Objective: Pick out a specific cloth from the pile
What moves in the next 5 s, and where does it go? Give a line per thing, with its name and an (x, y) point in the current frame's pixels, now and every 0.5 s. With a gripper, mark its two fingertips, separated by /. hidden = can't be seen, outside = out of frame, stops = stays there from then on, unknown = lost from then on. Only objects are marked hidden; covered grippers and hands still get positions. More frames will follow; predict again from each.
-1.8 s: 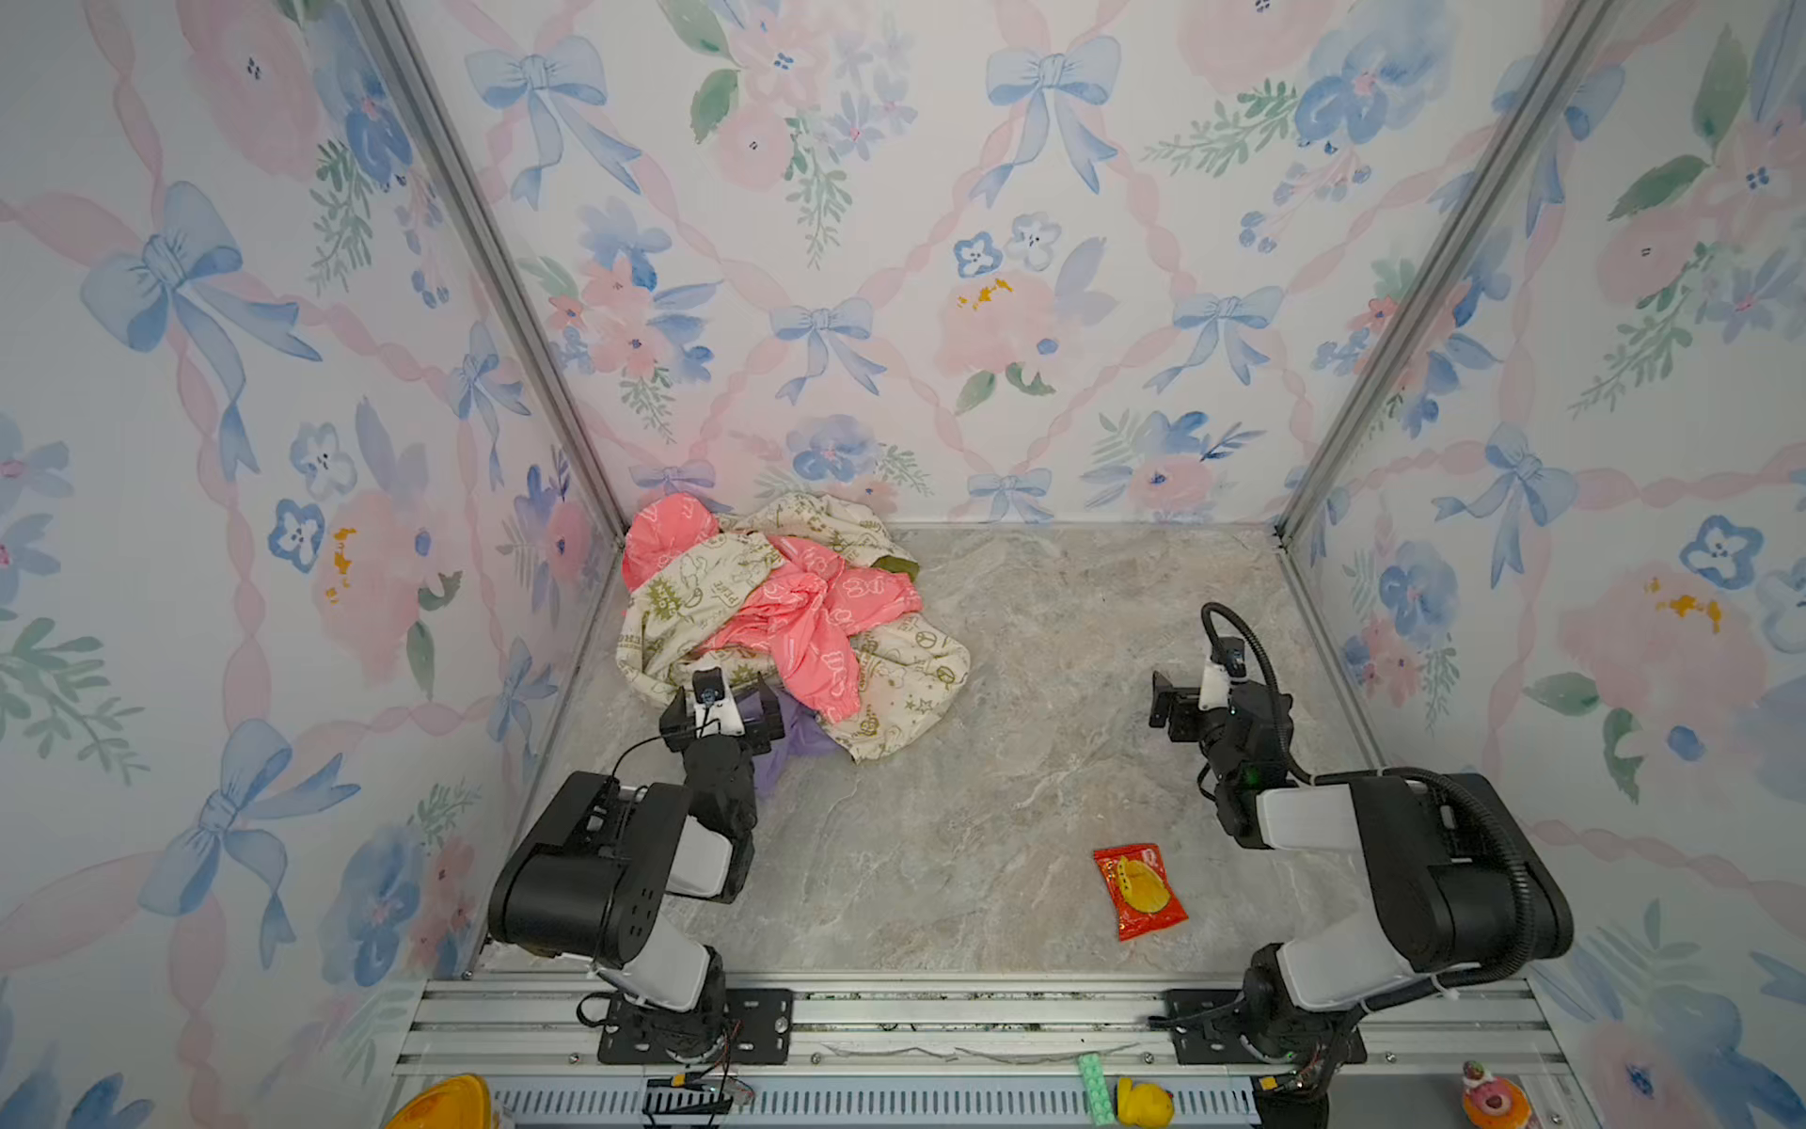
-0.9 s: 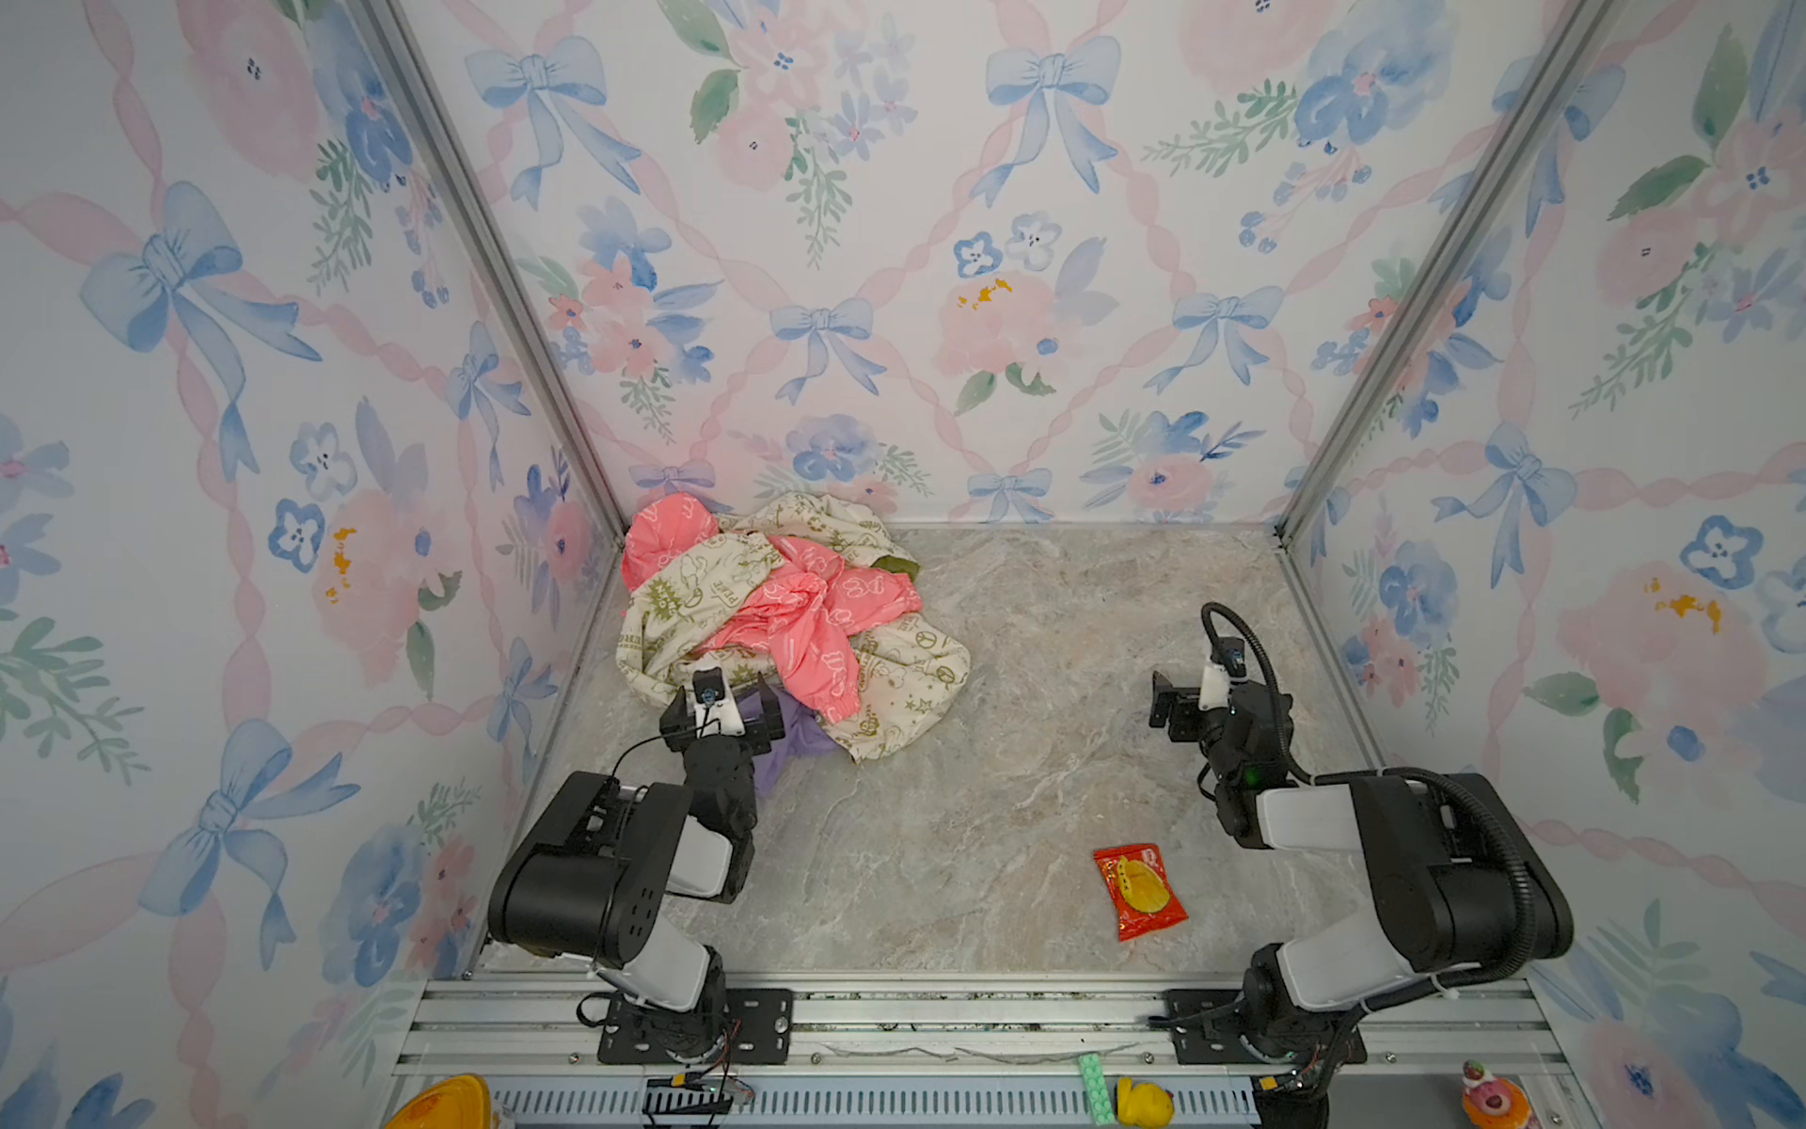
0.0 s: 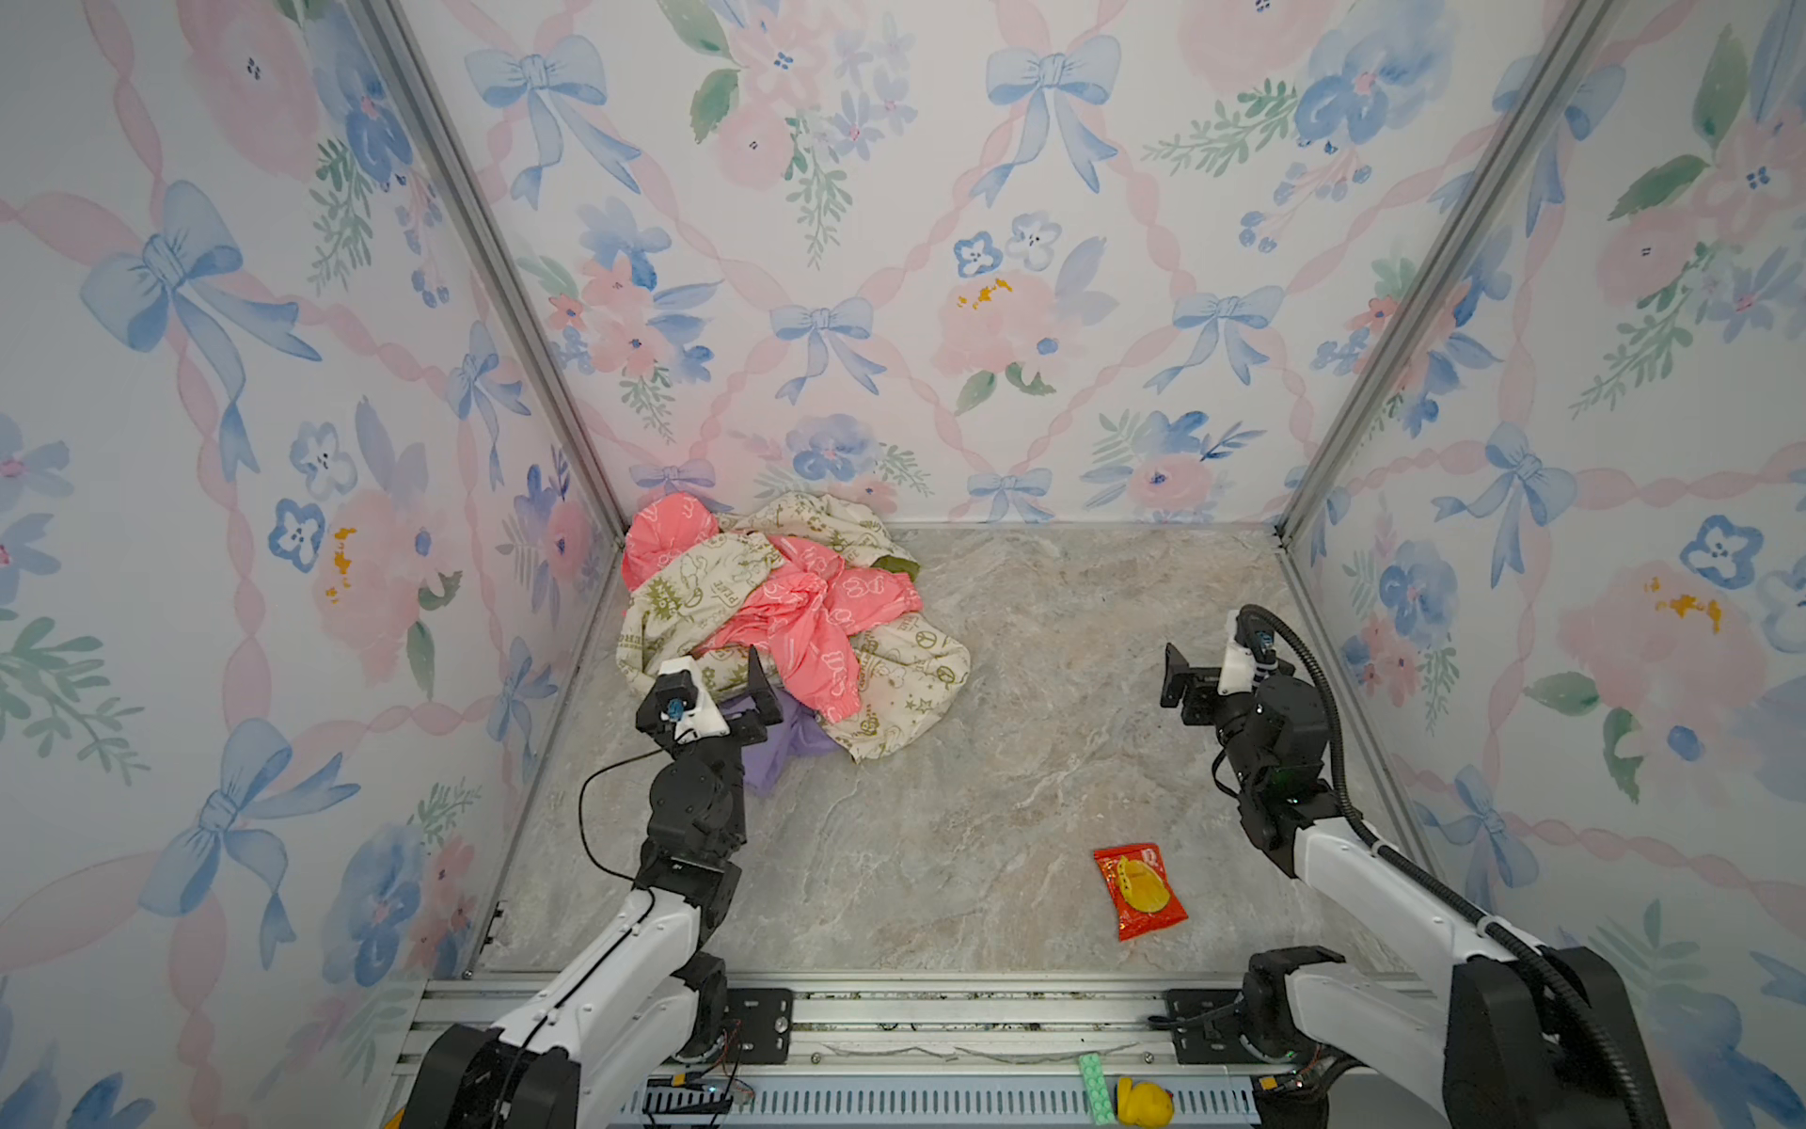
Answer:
purple cloth: (782, 714) (782, 714) (782, 714) (782, 714) (780, 712) (779, 701) (777, 670) (760, 623) (758, 554) (844, 590) (911, 660)
robot's left gripper: (671, 665)/(752, 650) (690, 708)/(757, 676) (718, 770)/(774, 728) (741, 779)/(771, 753) (773, 746)/(775, 745) (757, 650)/(759, 648) (750, 559)/(752, 558) (732, 476)/(735, 475) (709, 356)/(712, 355) (896, 371)/(899, 371) (1028, 590)/(1058, 603)
robot's right gripper: (1167, 647)/(1242, 647) (1053, 674)/(1115, 640) (1002, 741)/(1054, 695) (999, 743)/(1053, 697) (994, 749)/(1048, 701) (988, 758)/(1040, 708) (990, 752)/(1043, 704) (996, 737)/(1053, 691) (996, 737)/(1053, 691) (1014, 729)/(1076, 687) (1079, 699)/(1153, 681)

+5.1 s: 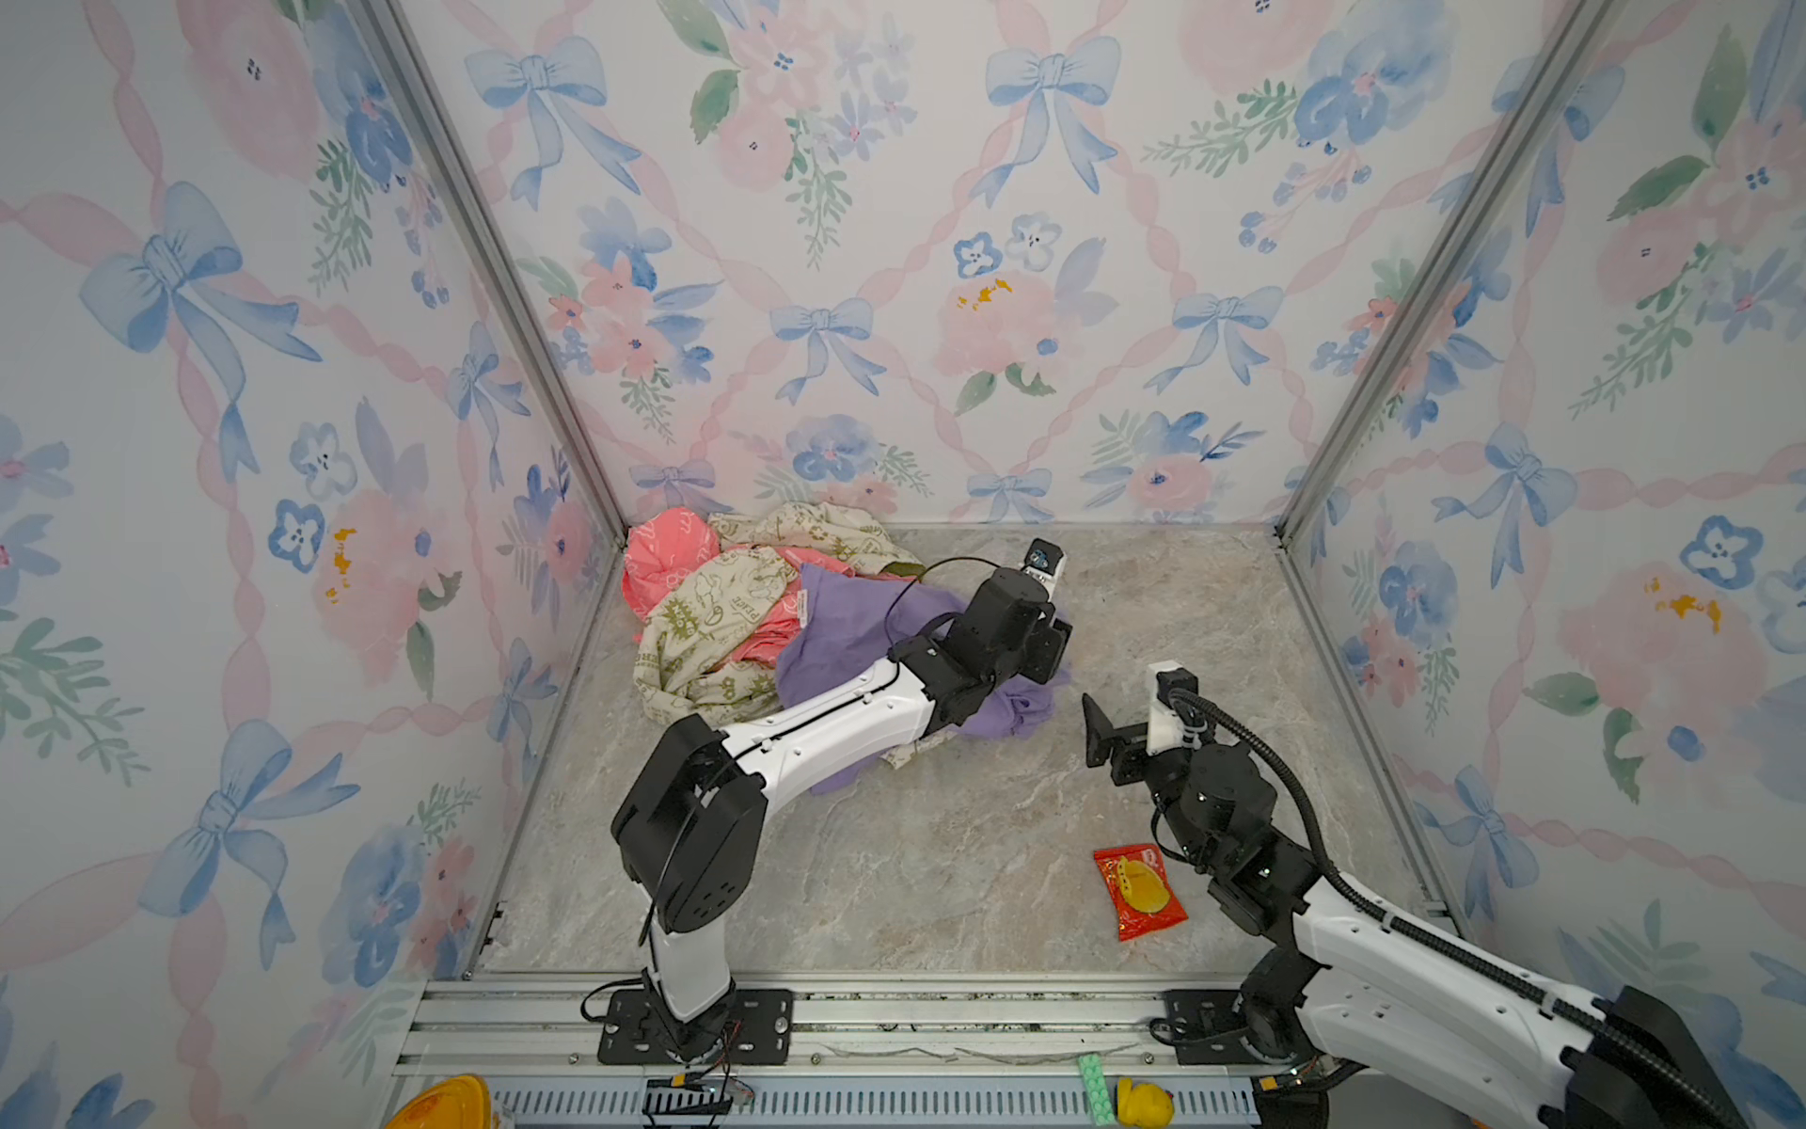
purple cloth: (903, 663) (931, 669) (931, 669) (931, 669) (931, 669) (932, 667) (933, 658) (966, 655) (1006, 695) stops
robot's left gripper: (1022, 605)/(1065, 624) (920, 600)/(995, 620) (773, 638)/(838, 630) (783, 593)/(836, 597) (789, 610)/(819, 617) (796, 617)/(799, 617) (826, 541)/(828, 541) (974, 509)/(976, 510) (1126, 580)/(1128, 581) (1113, 587)/(1168, 610) (932, 611)/(1008, 643)
robot's right gripper: (1086, 696)/(1161, 681) (1068, 708)/(1137, 688) (1045, 717)/(1108, 690) (1040, 719)/(1102, 691) (1040, 719)/(1103, 690) (1041, 718)/(1104, 690) (1041, 718)/(1104, 690) (1067, 696)/(1137, 677) (1153, 679)/(1225, 697) (1170, 682)/(1240, 709) (1133, 694)/(1202, 709)

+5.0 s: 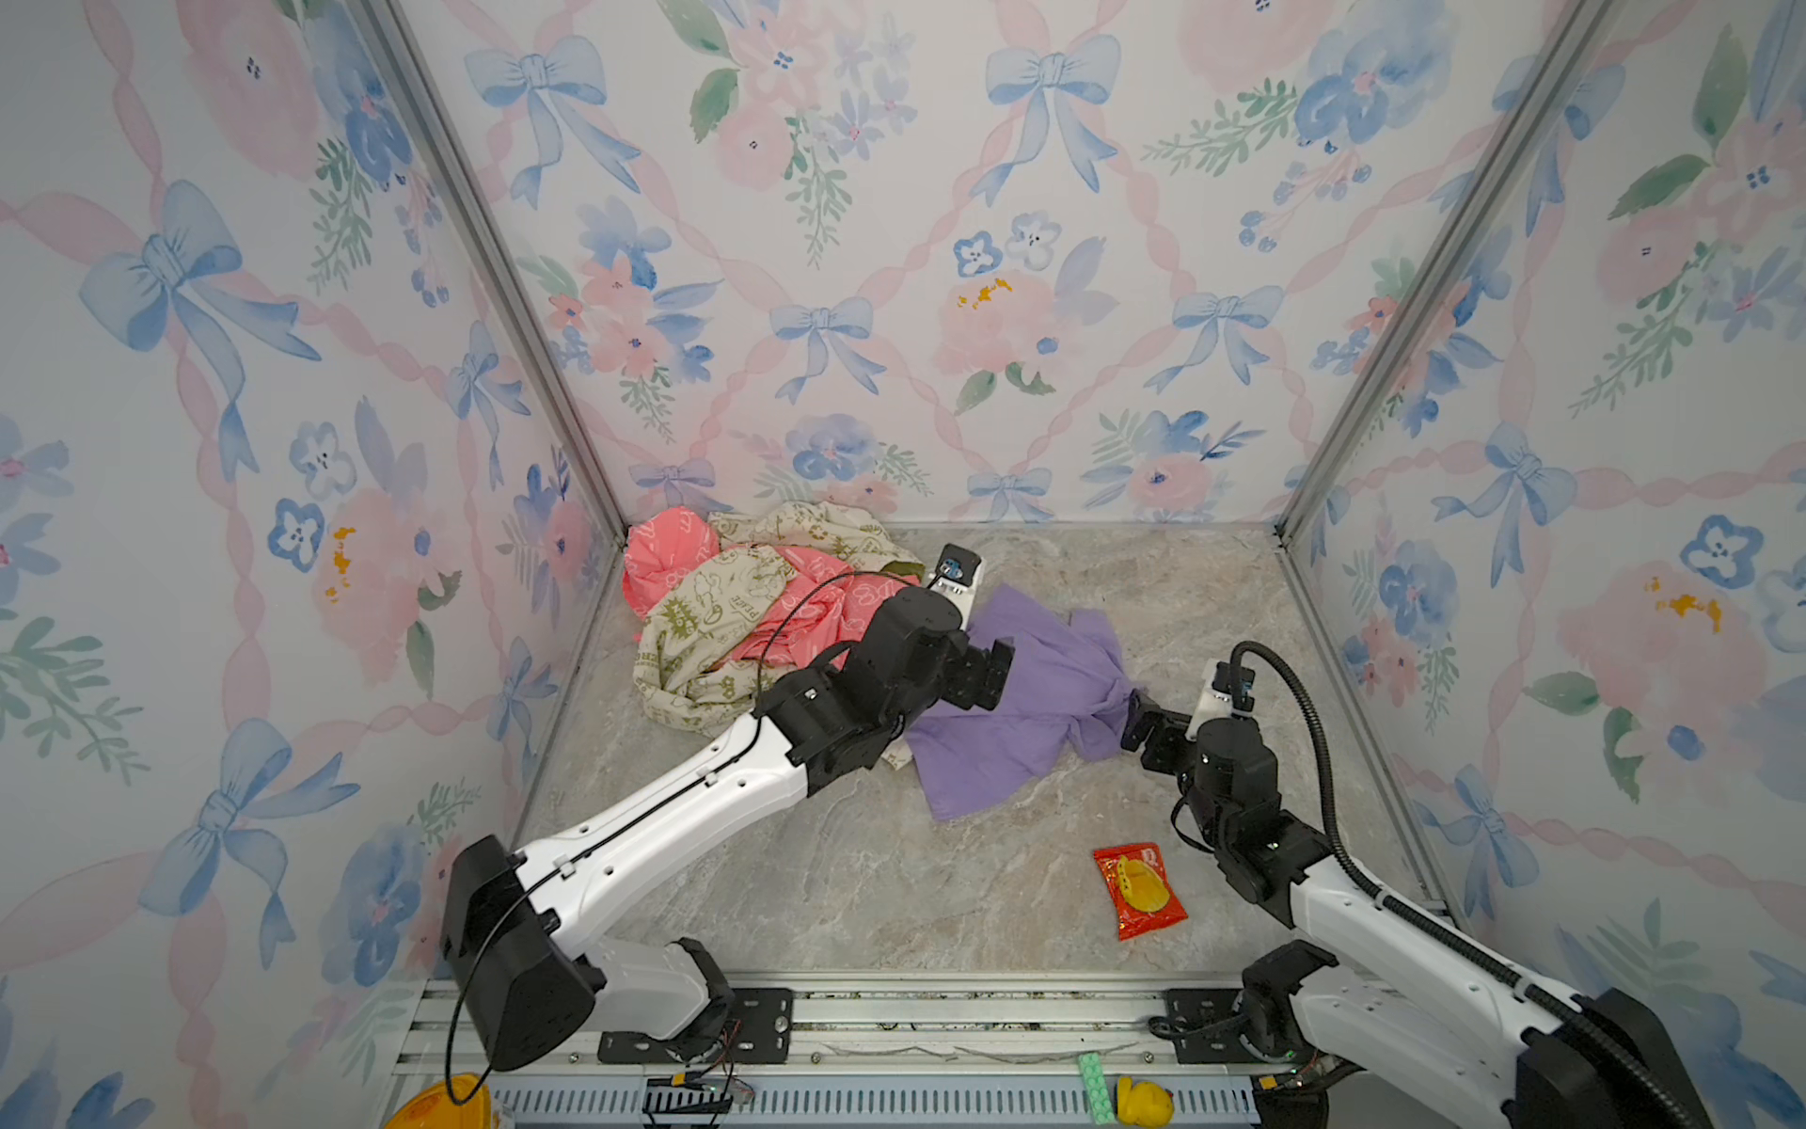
purple cloth: (1019, 700) (1019, 700) (1019, 700) (1016, 702) (1021, 696) (1062, 663) (1107, 624) (1148, 586) (1154, 604) (1154, 629) (1154, 629)
robot's left gripper: (932, 611)/(1008, 643) (789, 682)/(872, 713) (763, 704)/(846, 734) (755, 728)/(834, 750) (757, 730)/(836, 751) (757, 730)/(837, 751) (757, 730)/(837, 751) (757, 730)/(837, 751) (756, 730)/(837, 751) (754, 730)/(835, 749) (728, 724)/(810, 721)
robot's right gripper: (1133, 694)/(1202, 709) (1015, 676)/(1083, 660) (961, 649)/(1026, 630) (975, 657)/(1040, 645) (995, 663)/(1031, 659) (1042, 632)/(1048, 632) (1146, 543)/(1153, 544) (1218, 470)/(1225, 472) (1204, 497)/(1254, 511) (1223, 493)/(1296, 522) (1252, 530)/(1326, 562)

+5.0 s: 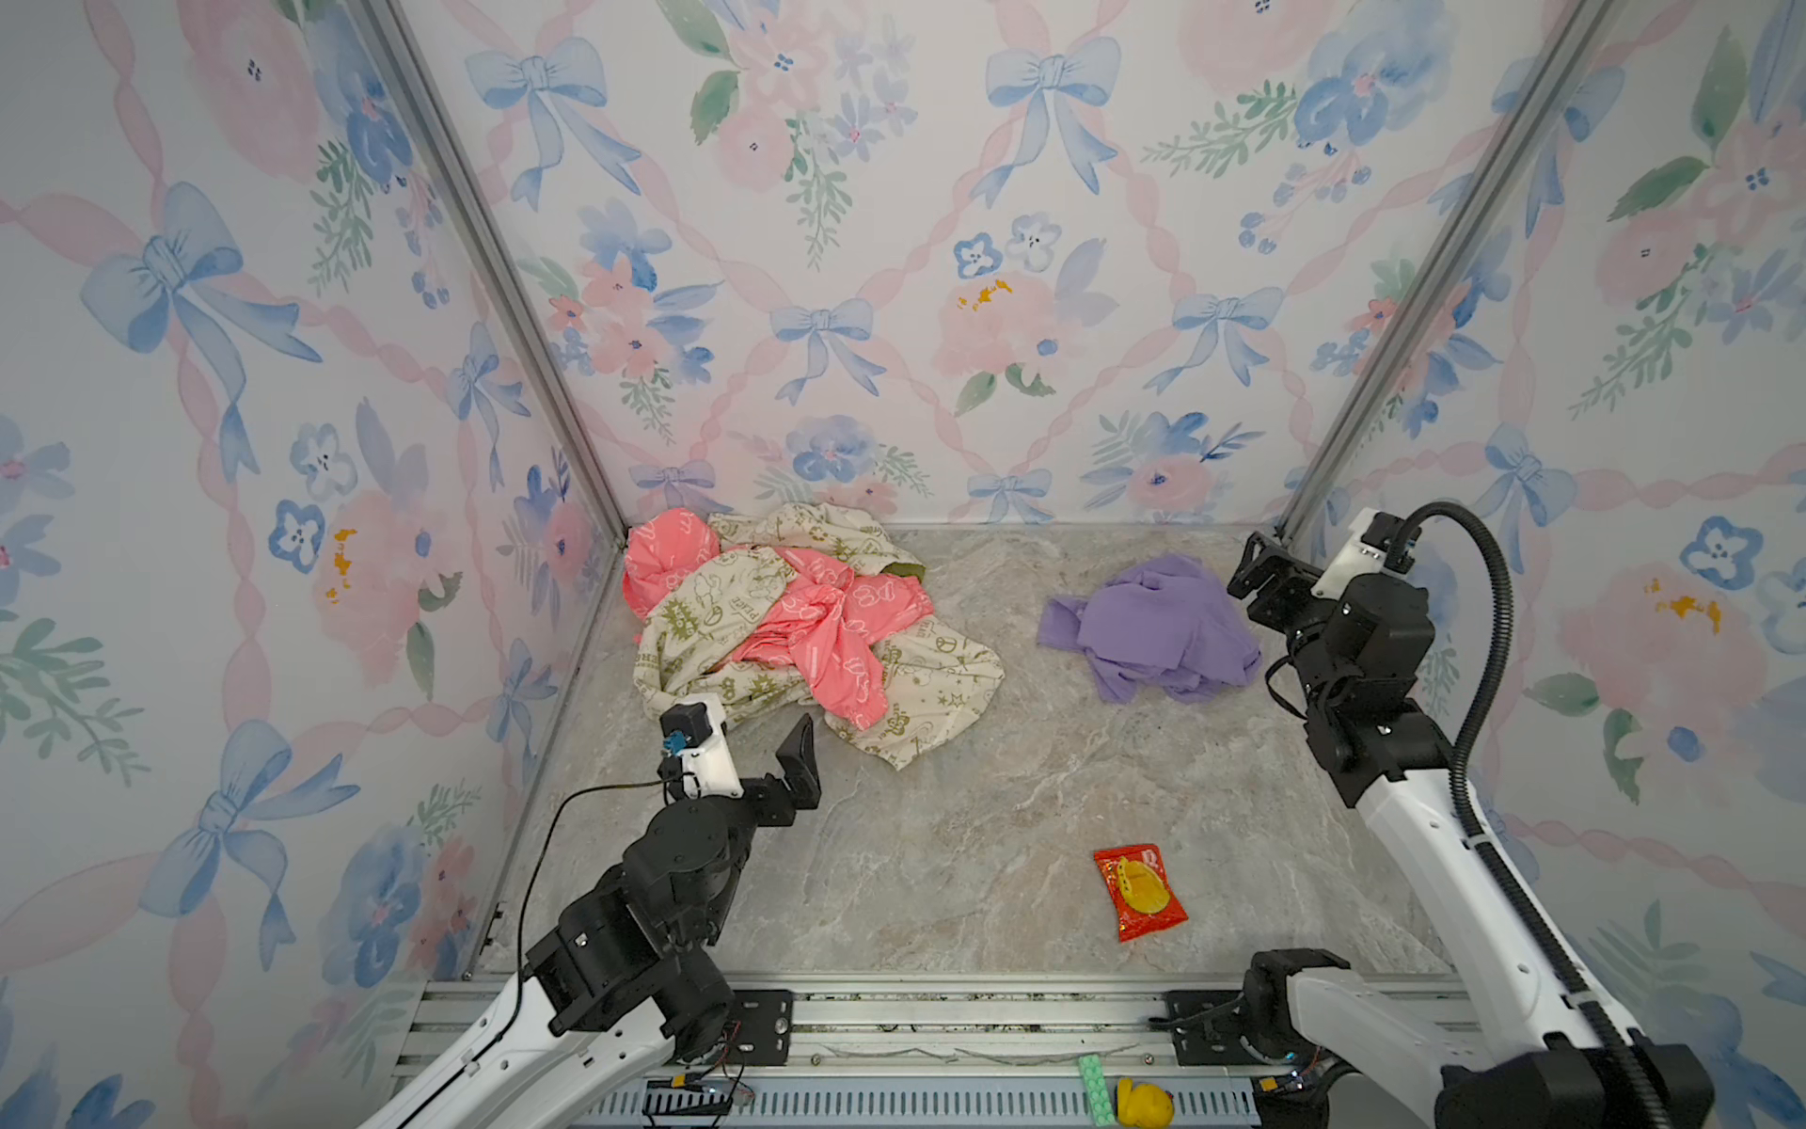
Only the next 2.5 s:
robot's left gripper: (727, 722)/(808, 718) (708, 719)/(789, 702) (626, 725)/(704, 691) (660, 711)/(737, 693) (693, 702)/(767, 695) (702, 680)/(775, 675)
robot's right gripper: (1254, 536)/(1327, 568) (1236, 649)/(1311, 678) (1180, 696)/(1256, 706) (1131, 691)/(1202, 679) (1149, 686)/(1217, 681) (1153, 678)/(1220, 676)

